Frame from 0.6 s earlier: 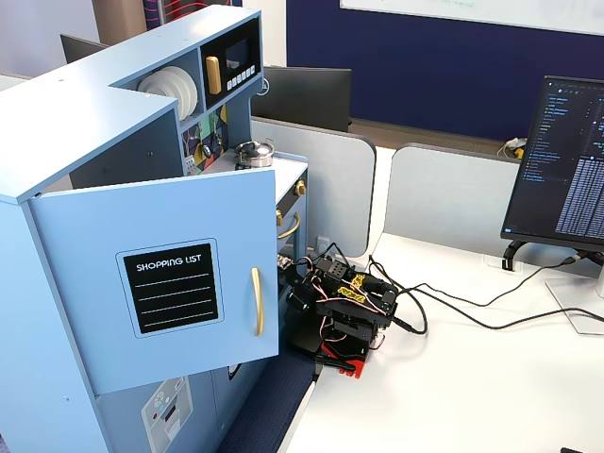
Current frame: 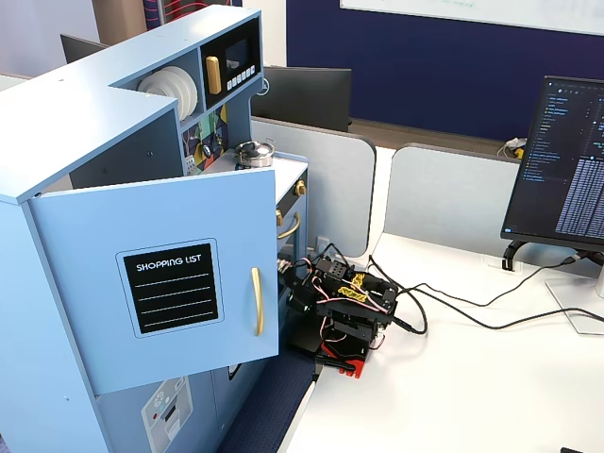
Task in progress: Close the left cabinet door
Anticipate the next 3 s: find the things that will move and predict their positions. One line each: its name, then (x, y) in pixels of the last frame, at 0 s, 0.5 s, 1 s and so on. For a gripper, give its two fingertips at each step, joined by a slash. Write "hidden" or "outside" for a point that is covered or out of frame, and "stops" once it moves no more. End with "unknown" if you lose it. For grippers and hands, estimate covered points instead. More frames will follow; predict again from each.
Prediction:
blue cabinet door with shopping list: (166, 277) (166, 277) (166, 277) (166, 277) (147, 258) (137, 253) (126, 247)
black robot gripper: (268, 260)/(265, 263) (287, 335)/(293, 338) (306, 410)/(320, 413) (252, 406)/(266, 413) (187, 337)/(197, 350) (218, 303)/(222, 314) (250, 269)/(248, 277)

